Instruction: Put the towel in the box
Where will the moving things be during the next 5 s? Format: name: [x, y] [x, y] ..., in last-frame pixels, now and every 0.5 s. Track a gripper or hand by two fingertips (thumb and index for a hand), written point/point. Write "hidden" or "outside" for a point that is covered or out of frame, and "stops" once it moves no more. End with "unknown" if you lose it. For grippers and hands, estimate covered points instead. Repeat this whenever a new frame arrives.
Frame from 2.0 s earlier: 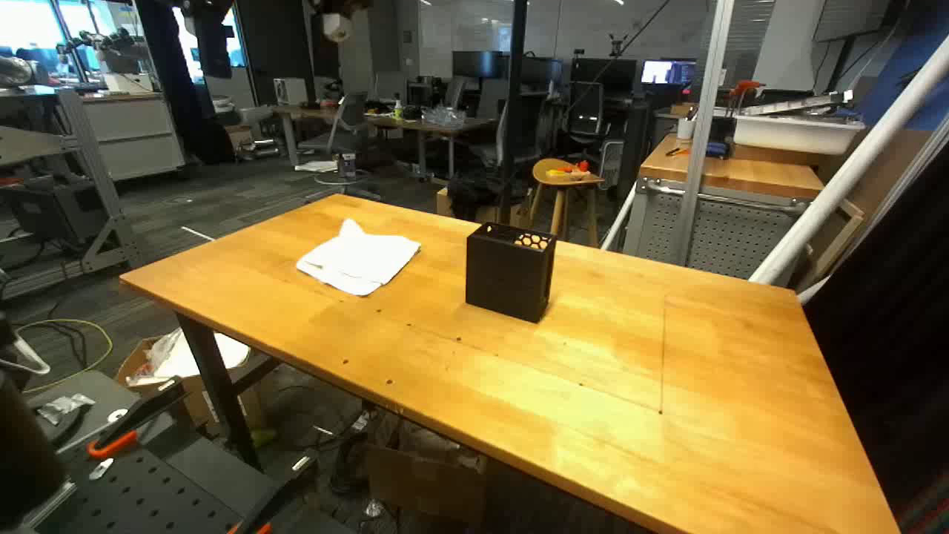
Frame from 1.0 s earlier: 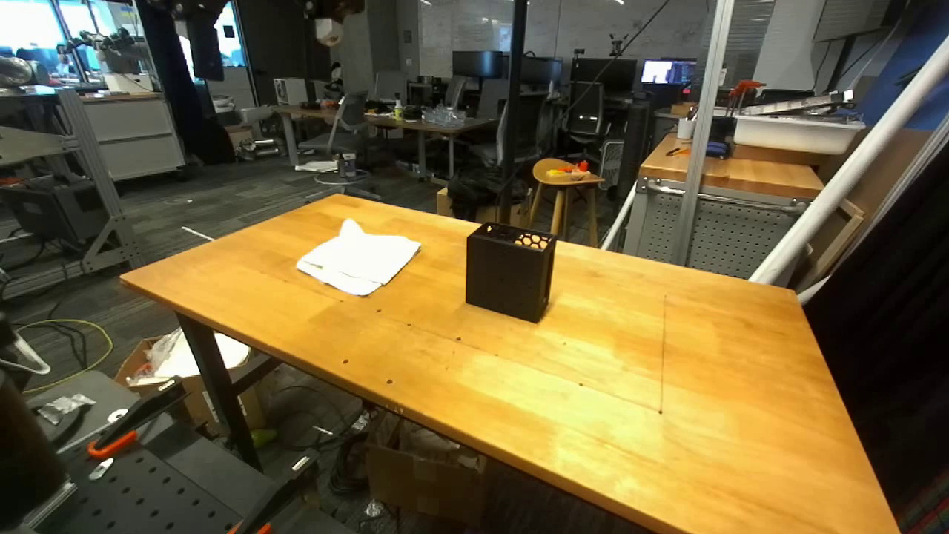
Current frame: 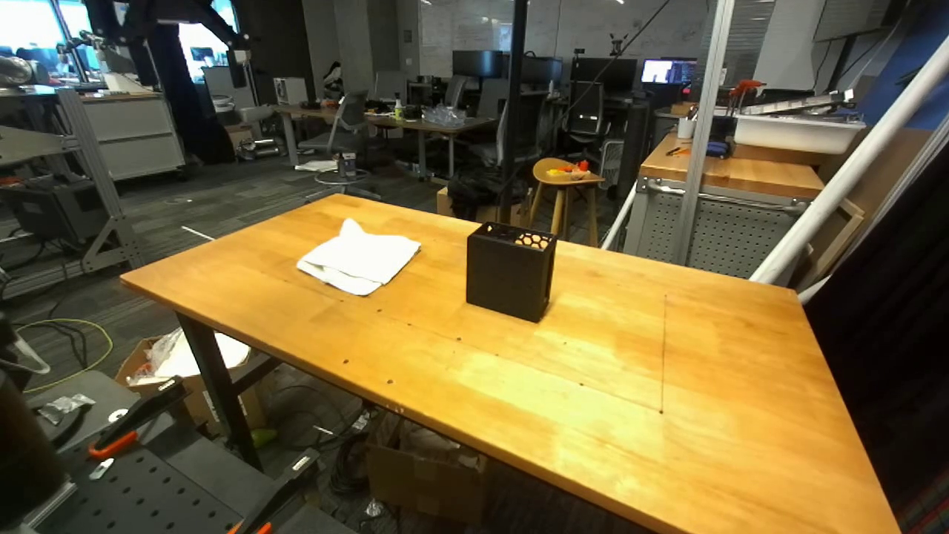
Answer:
white towel: [357, 260] [357, 260] [357, 260] [357, 260] [357, 260] [357, 260] [358, 261] [357, 265] [349, 276] [341, 267] [357, 221]
operator's hand: outside outside [13, 211]/[49, 205] [31, 249]/[66, 241] [51, 294]/[86, 282] [67, 338]/[102, 322] [50, 358]/[84, 344] [21, 363]/[53, 353] outside outside outside
gripper: [242, 86]/[160, 86] [261, 105]/[194, 108] [284, 126]/[226, 129] [324, 139]/[275, 144] [367, 171]/[324, 177] [384, 215]/[345, 222] [392, 249]/[355, 258] [388, 261]/[360, 267] [365, 279]/[358, 280] [342, 266]/[342, 266] [338, 198]/[338, 198]

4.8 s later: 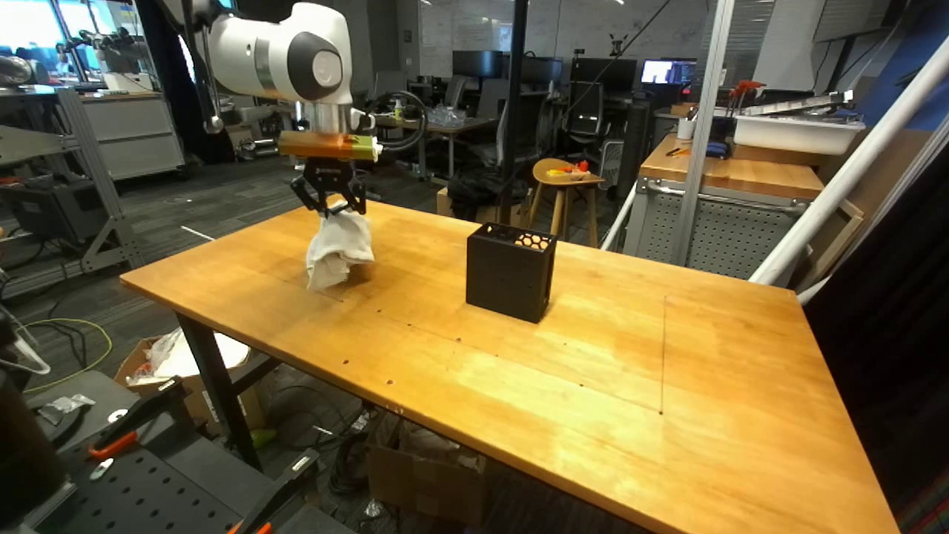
white towel: [340, 246] [382, 184] [422, 151] [458, 162] [494, 172] [515, 187] [505, 210] [504, 227] [505, 233] stops
operator's hand: outside outside [47, 214]/[94, 214] [31, 241]/[83, 239] [15, 269]/[72, 265] [2, 294]/[53, 288] [4, 316]/[39, 317] [16, 308]/[65, 323] [32, 328]/[79, 342] [46, 348]/[90, 362] [29, 367]/[71, 374]
gripper: [333, 228]/[333, 228] [365, 156]/[365, 156] [429, 117]/[429, 117] [475, 125]/[475, 125] [505, 146]/[505, 146] [515, 167]/[515, 167] [505, 193]/[505, 193] [499, 215]/[499, 215] [485, 228]/[485, 228] [494, 238]/[494, 238] [492, 250]/[492, 250]

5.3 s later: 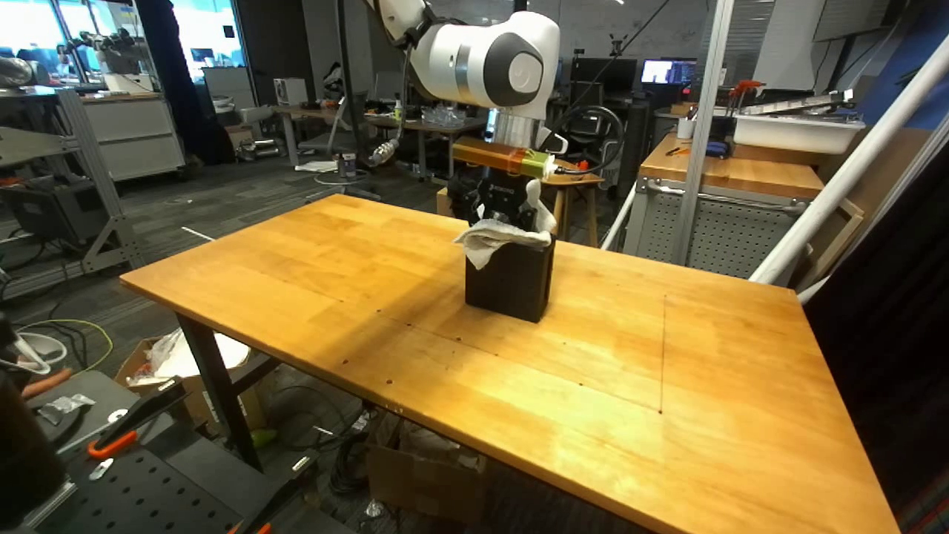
operator's hand: [21, 359]/[71, 371] [6, 269]/[61, 281] [10, 279]/[67, 287] [15, 296]/[74, 301] [24, 322]/[77, 331] [36, 355]/[77, 375] outside outside [2, 295]/[40, 297] [10, 269]/[60, 268] [43, 276]/[99, 273]
gripper: [491, 253]/[491, 253] [508, 232]/[492, 228] [534, 179]/[491, 171] [521, 181]/[503, 178] [513, 194]/[513, 194] [510, 222]/[509, 222] [507, 256]/[506, 255] [501, 273]/[500, 272] [503, 266]/[503, 266] [512, 214]/[512, 214] [501, 165]/[500, 165]

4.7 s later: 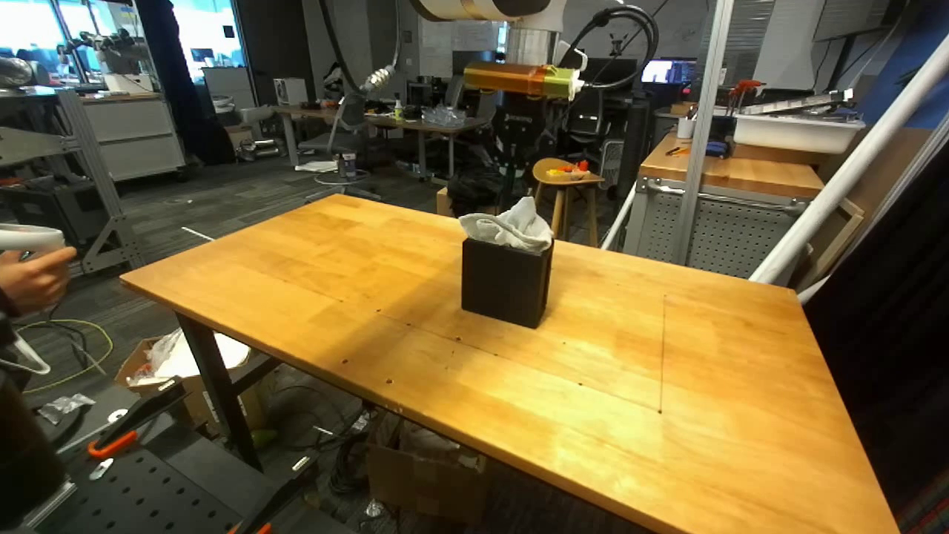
operator's hand: [16, 255]/[74, 252] [56, 286]/[112, 283] [89, 309]/[140, 310] [97, 330]/[148, 332] [58, 329]/[106, 337] [3, 317]/[46, 332] outside outside outside outside [3, 275]/[36, 277]
gripper: [512, 193]/[511, 192] [495, 164]/[495, 164] [512, 183]/[511, 183] [523, 205]/[523, 204] [530, 220]/[529, 220] [536, 227]/[535, 227] [527, 225]/[526, 225] [496, 234]/[496, 234] [477, 232]/[476, 232] [495, 210]/[495, 210] [505, 186]/[504, 186]

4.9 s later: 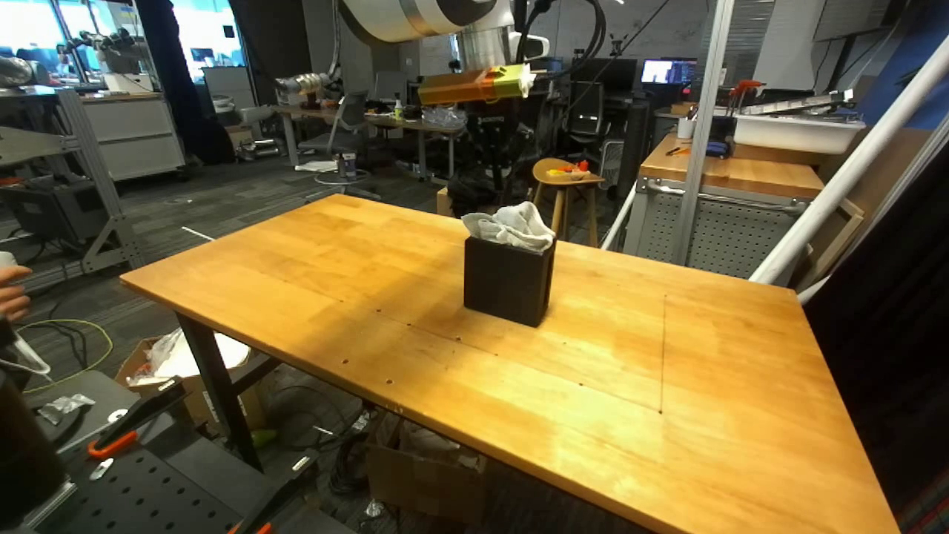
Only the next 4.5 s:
white towel: [510, 234] [510, 234] [510, 237] [506, 255] [502, 274] [498, 286] stops
operator's hand: [2, 267]/[31, 270] [9, 298]/[51, 298] [15, 325]/[68, 322] outside outside outside outside outside outside outside
gripper: [502, 190]/[502, 190] [510, 191]/[510, 191] [520, 209]/[520, 209] [514, 245]/[513, 245] [509, 283]/[509, 283] [500, 293]/[499, 293] [505, 258]/[505, 258] [516, 176]/[515, 176] [513, 158]/[510, 157] [512, 158]/[509, 158]

